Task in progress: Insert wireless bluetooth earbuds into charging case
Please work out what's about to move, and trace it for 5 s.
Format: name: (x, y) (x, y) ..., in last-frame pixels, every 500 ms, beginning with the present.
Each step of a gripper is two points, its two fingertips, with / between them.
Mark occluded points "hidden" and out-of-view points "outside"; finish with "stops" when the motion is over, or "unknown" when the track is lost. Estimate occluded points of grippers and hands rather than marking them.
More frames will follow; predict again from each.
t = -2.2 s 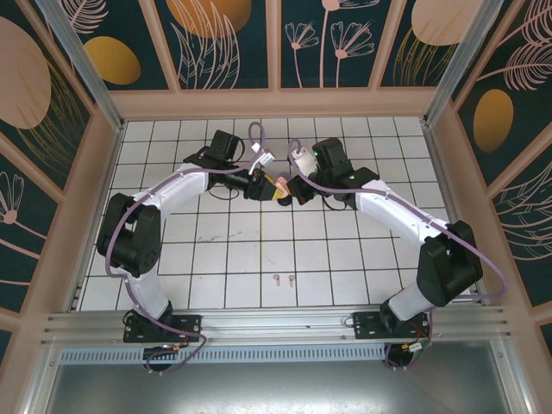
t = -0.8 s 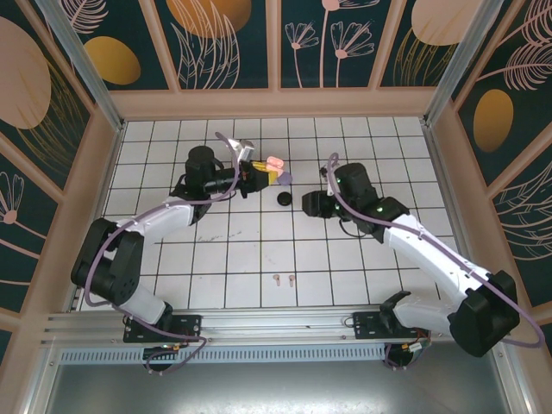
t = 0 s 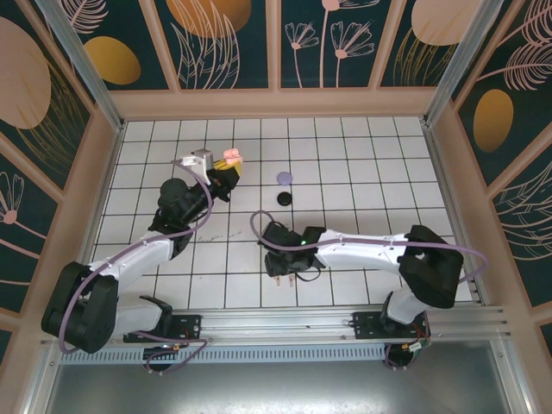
pink charging case: (233, 158) (220, 158) (216, 157) (215, 157) (215, 158) (215, 158) (215, 158) (219, 159) (228, 162) (238, 166) (254, 172)
robot's left gripper: (233, 160)/(237, 161) (220, 160)/(225, 161) (217, 160)/(221, 160) (216, 160)/(221, 160) (216, 160)/(220, 161) (216, 160)/(220, 161) (216, 160)/(220, 161) (216, 159)/(220, 160) (222, 162)/(226, 163) (238, 170)/(241, 174) (252, 181)/(256, 186)
robot's right gripper: (272, 265)/(286, 261) (269, 271)/(282, 267) (270, 274)/(280, 270) (269, 275)/(279, 272) (270, 275)/(278, 273) (270, 275)/(278, 273) (271, 275)/(279, 273) (273, 275)/(277, 274) (276, 253)/(281, 252) (295, 184)/(300, 184) (290, 154)/(295, 153)

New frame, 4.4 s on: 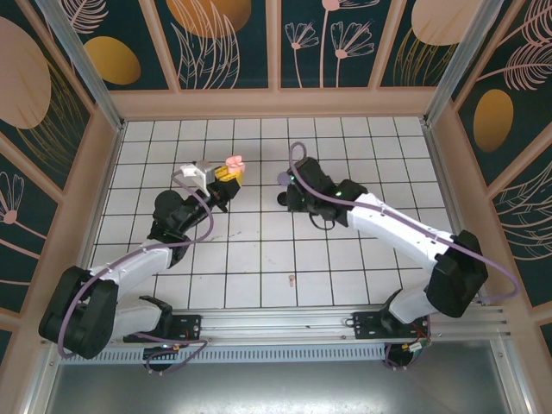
pink charging case: (235, 165) (250, 170) (264, 175) (266, 172) (269, 169) (271, 167) stops
robot's left gripper: (236, 167)/(240, 170) (249, 179)/(252, 183) (266, 174)/(269, 179) (272, 168)/(275, 173) stops
robot's right gripper: (292, 195)/(296, 195) (293, 156)/(297, 155) (284, 143)/(288, 142) (278, 146)/(282, 144) (271, 154)/(275, 152) (270, 157)/(273, 155) stops

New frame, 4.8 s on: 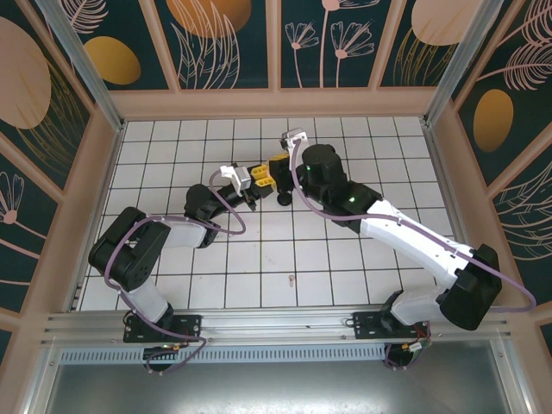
pink charging case: (273, 167) (273, 166) (273, 165) (272, 166) (265, 173) (254, 184) (247, 187) stops
pink earbud: hidden hidden hidden hidden (262, 176) (252, 187) (244, 191) stops
robot's left gripper: (276, 169)/(278, 174) (276, 169)/(279, 174) (275, 168)/(278, 173) (274, 165)/(277, 171) (266, 174)/(269, 179) (255, 187)/(258, 193) (249, 189)/(252, 195) stops
robot's right gripper: (272, 158)/(274, 157) (273, 162)/(275, 161) (266, 166)/(276, 161) (283, 159)/(302, 153) (303, 199)/(322, 198) (294, 260)/(310, 260) (287, 275)/(301, 275) (285, 274)/(296, 274) (285, 276)/(295, 275) (287, 276)/(294, 276) (286, 273)/(291, 273)

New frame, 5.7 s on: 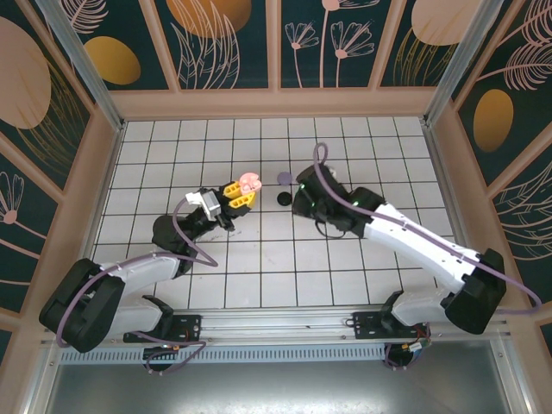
pink charging case: (249, 183) (261, 177) (268, 168) (268, 167) (268, 166) (268, 166) (267, 166) hidden (272, 173) (278, 182) (283, 191)
pink earbud: (247, 186) (259, 180) (265, 172) (265, 171) (265, 170) (265, 170) hidden hidden (269, 176) (274, 185) (279, 194)
pink earbud: hidden hidden hidden hidden hidden hidden hidden hidden (277, 174) (283, 184) (288, 192)
robot's left gripper: (251, 185)/(254, 190) (261, 179)/(264, 185) (269, 171)/(271, 176) (270, 169)/(273, 175) (270, 168)/(273, 173) (270, 168)/(273, 173) (270, 168)/(273, 173) (271, 169)/(274, 174) (273, 179)/(276, 184) (282, 191)/(284, 197) (284, 193)/(286, 198)
robot's right gripper: (298, 200)/(302, 200) (295, 142)/(299, 142) (284, 146)/(289, 145) (277, 149)/(282, 148) (274, 154)/(278, 153) (272, 155)/(276, 155) (269, 159)/(274, 158) (266, 156)/(285, 153) (289, 144)/(307, 144) (277, 148)/(294, 148) (276, 152)/(289, 152)

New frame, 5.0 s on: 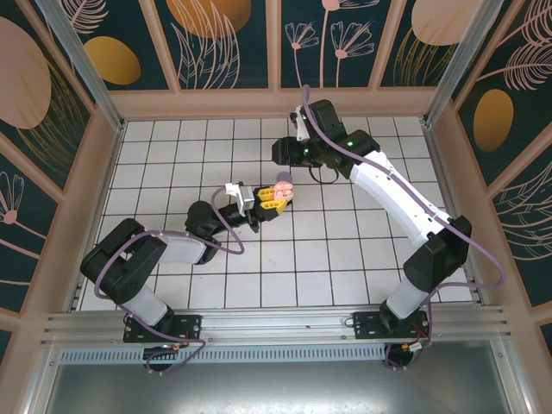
pink charging case: (283, 191) (285, 192) (286, 191) (284, 190) (281, 197) (285, 206) (284, 214) (286, 220) (291, 220) stops
robot's left gripper: (284, 193)/(286, 199) (285, 190)/(287, 195) (287, 189)/(289, 194) (285, 189)/(287, 193) (281, 199)/(284, 201) (284, 211)/(287, 211) (284, 216)/(287, 216) (285, 222)/(289, 220) (276, 219)/(293, 212) (250, 198)/(274, 195) (181, 172)/(217, 174)
robot's right gripper: (275, 152)/(289, 152) (279, 168)/(283, 167) (285, 173)/(288, 173) (315, 171)/(322, 172) (319, 194)/(334, 197) (327, 195)/(341, 199) (329, 193)/(344, 197) (330, 191)/(345, 195) (331, 187)/(346, 191) (334, 178)/(359, 184) (369, 163)/(402, 173)

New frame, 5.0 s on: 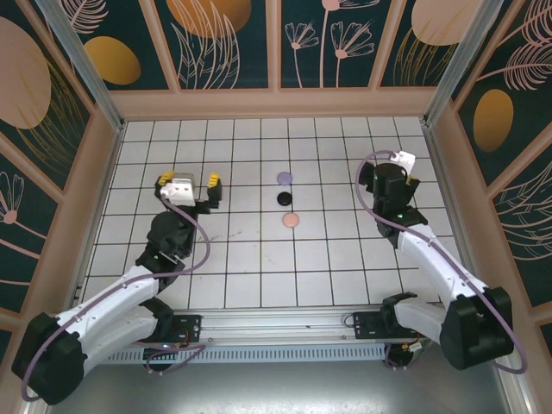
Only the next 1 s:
robot's left gripper: (174, 172)/(211, 172) (147, 193)/(181, 188) (151, 196)/(182, 194)
robot's right gripper: (373, 164)/(406, 174) (387, 188)/(417, 199) (377, 190)/(407, 196)

